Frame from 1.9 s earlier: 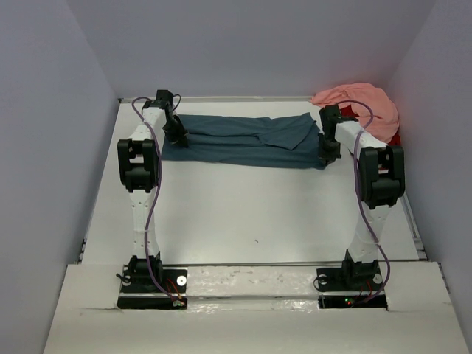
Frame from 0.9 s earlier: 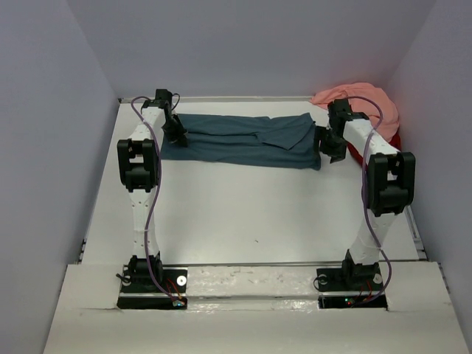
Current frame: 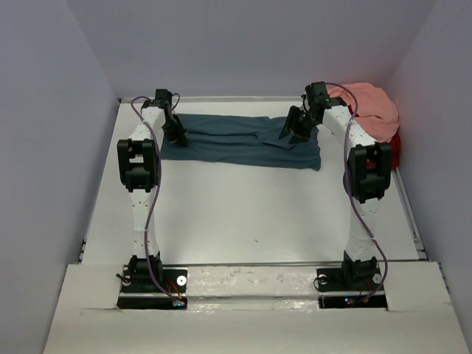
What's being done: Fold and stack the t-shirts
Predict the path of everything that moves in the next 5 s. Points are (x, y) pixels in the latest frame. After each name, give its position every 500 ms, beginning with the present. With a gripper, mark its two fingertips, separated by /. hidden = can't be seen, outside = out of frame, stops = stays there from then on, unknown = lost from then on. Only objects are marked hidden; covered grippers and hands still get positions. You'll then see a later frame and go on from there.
robot's right gripper: (281, 137)/(290, 142) (281, 148)/(290, 152) (283, 148)/(291, 151) (283, 147)/(290, 150) (286, 144)/(286, 144) (281, 133)/(281, 133) (271, 130)/(271, 130) (267, 123)/(267, 123) (260, 120)/(272, 125) (267, 116)/(281, 119) (272, 106)/(285, 108)

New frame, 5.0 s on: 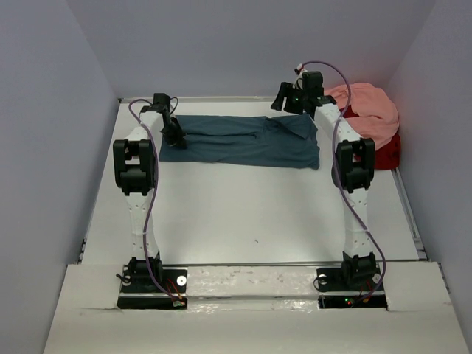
robot's right gripper: (272, 106)/(285, 108) (286, 118)/(299, 119) (298, 136)/(312, 133) (300, 136)/(311, 133) (300, 135)/(306, 133) (301, 137)/(305, 136) (304, 133)/(304, 133) (305, 124)/(305, 124) (308, 117)/(308, 117) (306, 108)/(307, 108) (298, 107)/(313, 108)

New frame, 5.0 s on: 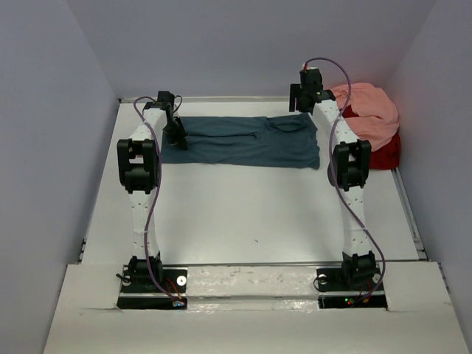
robot's right gripper: (297, 108)/(313, 108) (302, 117)/(315, 118) (302, 125)/(313, 127) (301, 126)/(312, 127) (301, 123)/(311, 124) (304, 126)/(308, 126) (309, 123)/(309, 123) (299, 116)/(316, 118) (306, 97)/(320, 105) (294, 111)/(294, 111) (289, 130)/(289, 130)

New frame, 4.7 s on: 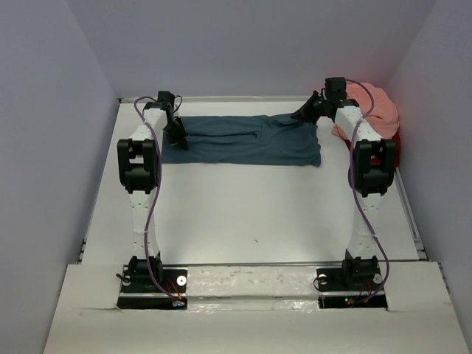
robot's left gripper: (188, 149)/(188, 149) (188, 149)/(188, 149) (188, 149)/(188, 149) (188, 149)/(188, 149) (187, 149)/(187, 149) (187, 149)/(187, 149) (187, 149)/(187, 149) (187, 149)/(187, 149) (187, 150)/(187, 150) (187, 149)/(187, 149) (182, 125)/(192, 120)
robot's right gripper: (292, 116)/(292, 116) (287, 135)/(287, 135) (286, 130)/(286, 130) (285, 124)/(285, 124) (287, 119)/(287, 119) (284, 117)/(284, 117) (273, 117)/(273, 117) (266, 122)/(266, 122) (266, 114)/(266, 114) (268, 87)/(280, 92) (279, 128)/(293, 134)

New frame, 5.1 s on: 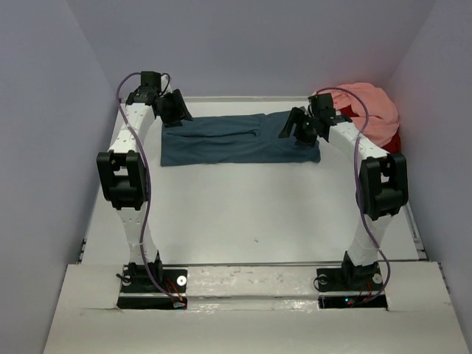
robot's left gripper: (183, 124)/(193, 120) (181, 151)/(192, 146) (181, 160)/(192, 155) (185, 161)/(186, 160) (184, 161)/(184, 161) (183, 161)/(183, 161) (183, 161)/(183, 161) (183, 161)/(183, 161) (188, 156)/(188, 156) (187, 141)/(188, 141) (185, 143)/(186, 143)
robot's right gripper: (280, 136)/(295, 143) (298, 149)/(314, 158) (311, 154)/(326, 164) (310, 159)/(324, 168) (310, 155)/(322, 163) (315, 157)/(315, 157) (322, 148)/(322, 148) (317, 143)/(330, 148) (317, 139)/(330, 144) (318, 136)/(318, 136) (309, 143)/(309, 143)

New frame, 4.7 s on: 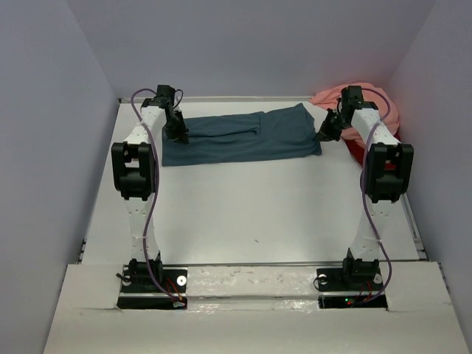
dark teal t-shirt: (243, 136) (242, 135) (241, 134) (240, 136) (240, 148) (240, 159) (238, 166) (235, 169) stops
robot's left gripper: (187, 143)/(188, 142) (182, 142)/(184, 142) (179, 147)/(180, 147) (183, 157)/(184, 157) (209, 184)/(210, 184) (212, 217)/(213, 217) (227, 236)/(229, 237) (234, 231)/(235, 231) (224, 209)/(225, 209) (202, 202)/(203, 202) (203, 210)/(204, 210)
robot's right gripper: (314, 140)/(314, 140) (308, 145)/(308, 145) (305, 143)/(305, 143) (304, 134)/(304, 134) (301, 130)/(301, 130) (296, 127)/(296, 127) (278, 124)/(278, 124) (274, 120)/(274, 120) (274, 121)/(274, 121) stops

